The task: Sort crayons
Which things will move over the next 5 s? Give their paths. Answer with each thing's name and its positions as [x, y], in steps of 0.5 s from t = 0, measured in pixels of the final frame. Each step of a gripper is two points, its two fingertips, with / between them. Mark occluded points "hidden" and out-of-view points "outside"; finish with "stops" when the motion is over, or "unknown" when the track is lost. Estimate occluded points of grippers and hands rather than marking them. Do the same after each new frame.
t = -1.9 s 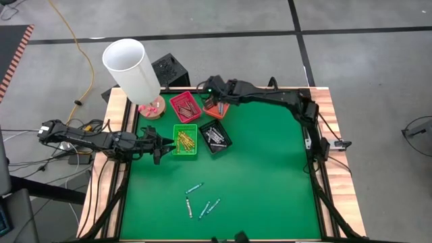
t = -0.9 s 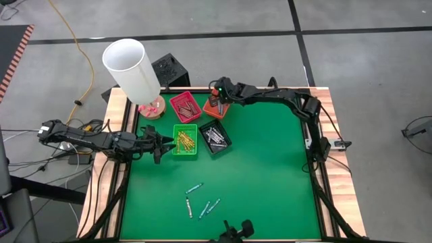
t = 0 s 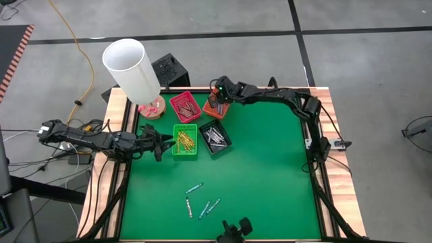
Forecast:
robot's left gripper: [173, 137]/[175, 141] [174, 138]/[175, 142] [173, 137]/[175, 141] [173, 136]/[175, 140] [173, 136]/[175, 140] [174, 138]/[176, 142] [175, 141]/[176, 146] [176, 146]/[176, 152] stops
robot's right gripper: [217, 96]/[220, 95] [211, 95]/[214, 93] [207, 96]/[209, 94] [200, 99]/[202, 96] [198, 102]/[199, 100] [187, 109]/[188, 106] [182, 162]/[180, 159] [202, 184]/[201, 179] [199, 180]/[198, 176] [191, 182]/[190, 177] [196, 189]/[192, 182]

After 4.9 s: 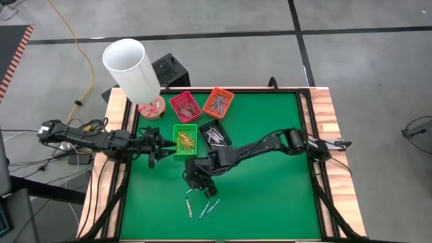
robot's right gripper: [194, 187]/[190, 180] [196, 192]/[191, 186] [197, 191]/[193, 184] [199, 188]/[196, 184] [196, 185]/[196, 185] [195, 176]/[195, 175] [208, 145]/[208, 145] [212, 100]/[212, 100] [215, 91]/[215, 91] [219, 96]/[219, 96] [219, 94]/[219, 94]

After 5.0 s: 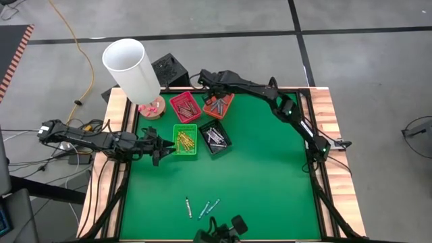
robot's right gripper: [219, 94]/[219, 94] [221, 98]/[221, 98] [218, 103]/[218, 103] [220, 106]/[223, 104] [219, 102]/[223, 99] [218, 165]/[217, 160] [228, 209]/[226, 203] [223, 207]/[221, 201] [219, 205]/[215, 200] stops

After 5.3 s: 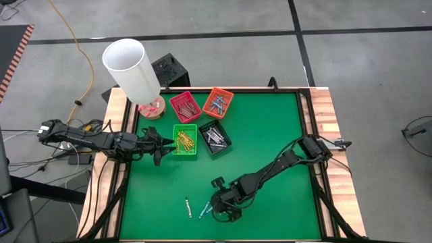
blue crayon: [213, 206] [214, 204] [219, 204] hidden hidden hidden [217, 106] stops
blue crayon: [204, 210] [198, 200] stops
robot's right gripper: [218, 206]/[216, 201] [221, 201]/[221, 201] [224, 203]/[224, 203] [222, 188]/[222, 188] [223, 145]/[223, 145] [227, 98]/[227, 98] [224, 96]/[224, 96] [224, 103]/[224, 102] [224, 102]/[225, 101] [222, 105]/[224, 103] [235, 106]/[236, 103]

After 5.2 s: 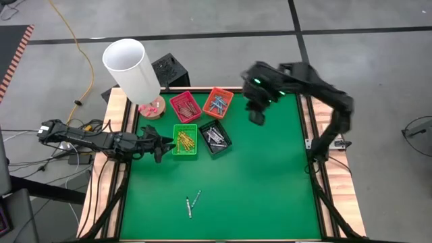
robot's left gripper: [174, 140]/[176, 144] [174, 140]/[176, 144] [176, 141]/[177, 146] [176, 143]/[177, 148] [176, 143]/[177, 148] [176, 144]/[177, 151] stops
robot's right gripper: [244, 109]/[245, 105] [258, 127]/[259, 124] [238, 142]/[239, 139] [221, 157]/[221, 154] [204, 174]/[203, 171] [199, 189]/[198, 185] [197, 193]/[196, 190] [200, 198]/[195, 188] [197, 195]/[194, 186] stops

